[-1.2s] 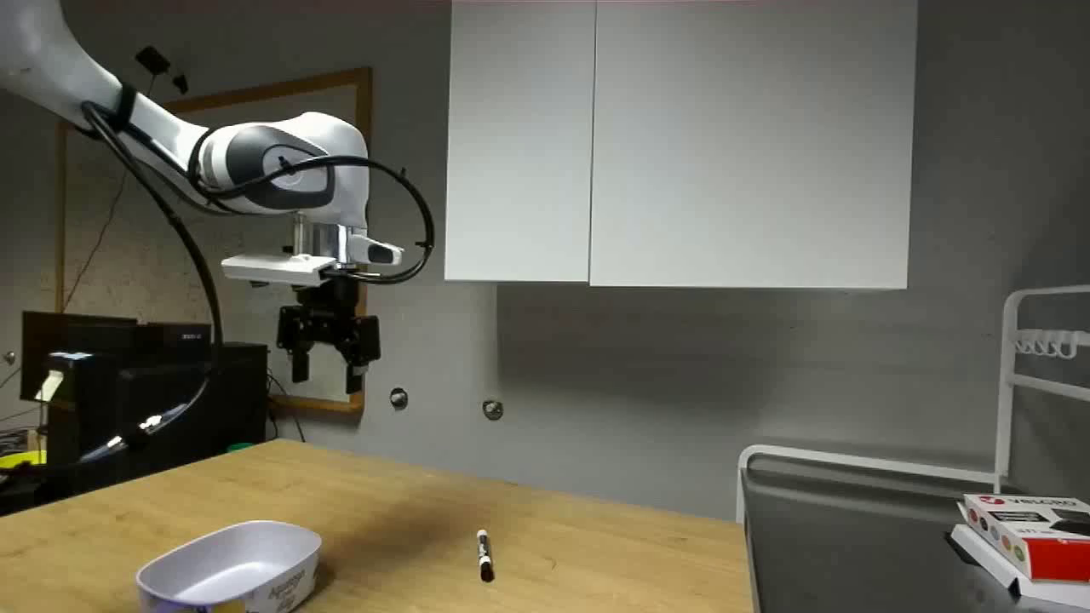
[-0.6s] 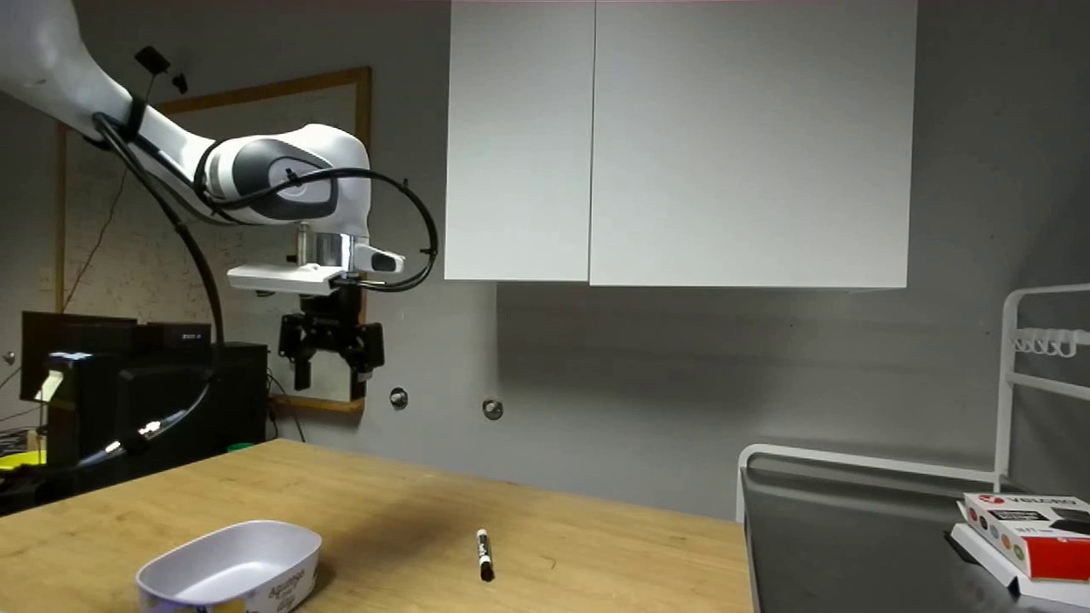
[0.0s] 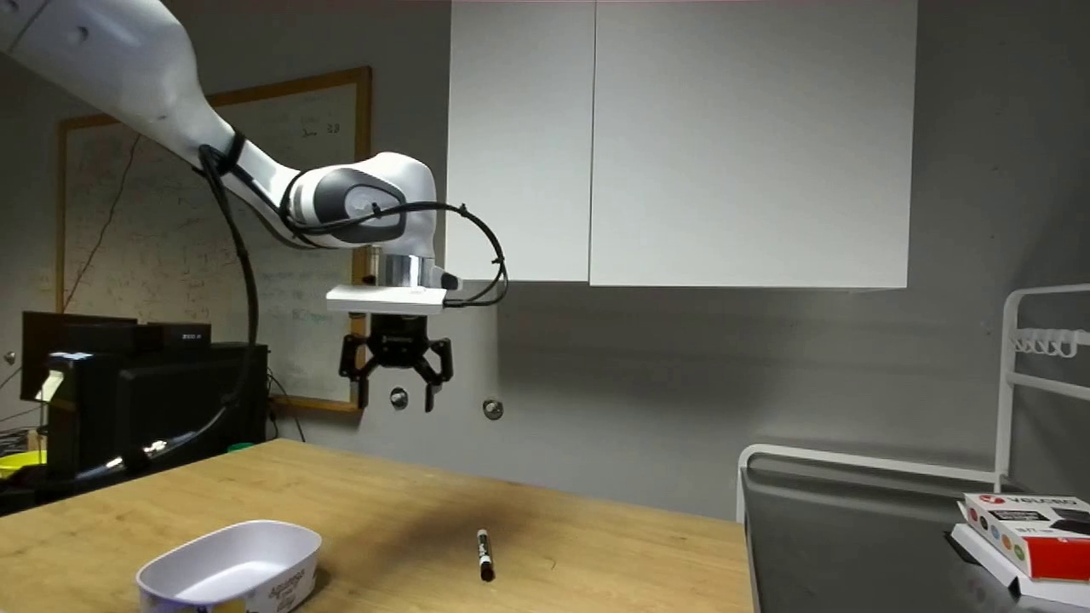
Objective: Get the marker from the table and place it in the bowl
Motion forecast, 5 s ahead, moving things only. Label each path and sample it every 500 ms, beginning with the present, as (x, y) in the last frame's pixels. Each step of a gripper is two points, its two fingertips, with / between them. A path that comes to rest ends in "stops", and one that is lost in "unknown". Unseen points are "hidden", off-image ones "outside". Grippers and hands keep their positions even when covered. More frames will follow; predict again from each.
black and white marker: (484, 555) (484, 555) (484, 555) (484, 555) (484, 555) (484, 555) (487, 553) (492, 522) (469, 445) (411, 409) (378, 448)
gripper: (429, 411)/(367, 409) (520, 456)/(462, 456) (526, 496)/(475, 497) (532, 517)/(484, 520) (525, 547)/(477, 549) (510, 553)/(467, 556) (495, 561)/(479, 562) (503, 529)/(492, 530) (478, 451)/(466, 451) (416, 406)/(406, 404) (387, 444)/(380, 441)

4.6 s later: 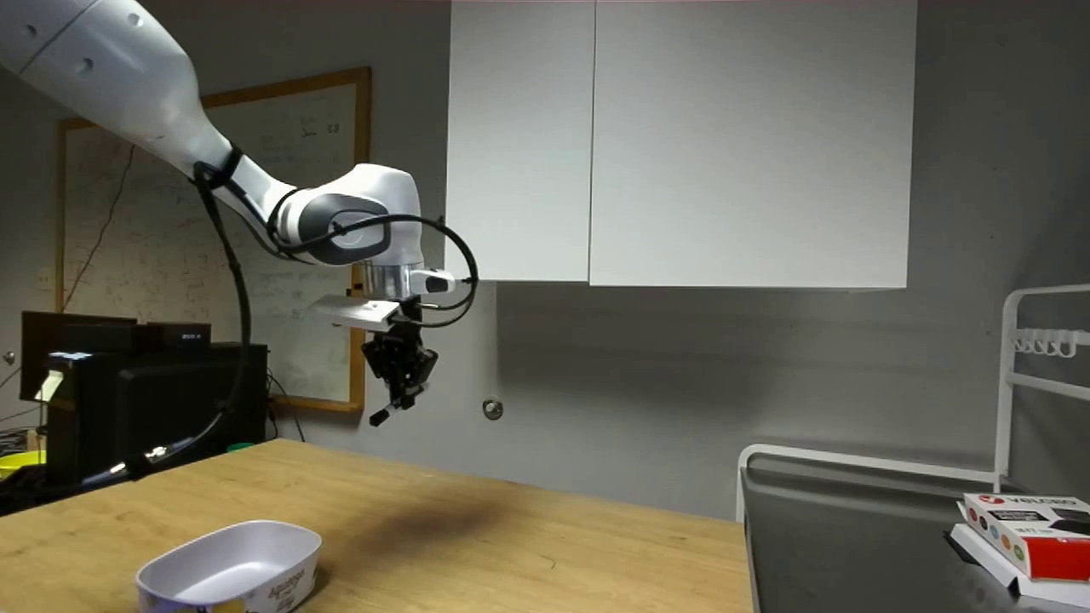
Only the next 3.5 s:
black and white marker: (399, 404) (373, 459) (378, 463) (359, 462) (333, 474) (308, 498) (294, 517) hidden
gripper: (407, 407)/(398, 405) (382, 459)/(375, 456) (385, 477)/(379, 473) (373, 463)/(367, 460) (339, 469)/(333, 467) (317, 497)/(311, 496) (306, 521)/(299, 519) (307, 524)/(285, 519)

